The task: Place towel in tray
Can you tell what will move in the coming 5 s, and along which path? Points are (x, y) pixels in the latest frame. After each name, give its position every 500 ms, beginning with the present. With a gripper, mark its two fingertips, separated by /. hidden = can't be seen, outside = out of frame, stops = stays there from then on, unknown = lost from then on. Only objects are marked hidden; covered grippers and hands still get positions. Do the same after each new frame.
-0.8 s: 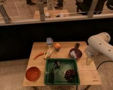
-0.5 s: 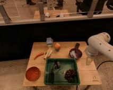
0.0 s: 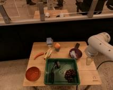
robot's right gripper: (87, 65)/(84, 52) (87, 65)/(84, 52) (87, 65)/(84, 52) (87, 65)/(84, 52) (87, 65)/(84, 52) (86, 63)/(83, 50) (80, 59)/(78, 49) (78, 56)/(76, 49) (78, 55)/(76, 48) (78, 55)/(76, 48) (77, 56)/(75, 49)

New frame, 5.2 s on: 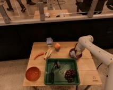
small gray towel: (73, 54) (73, 54) (73, 54) (73, 54) (74, 53) (75, 54) (75, 55) (72, 61) (68, 65) (67, 66) (67, 67)
robot's right gripper: (77, 56)/(75, 49) (76, 57)/(74, 51) (75, 55)/(74, 53) (75, 55)/(74, 53) (76, 52)/(76, 51) (77, 53)/(77, 51) (78, 53)/(77, 51) (74, 58)/(73, 57) (71, 63)/(70, 60) (71, 67)/(66, 59) (72, 69)/(66, 58)

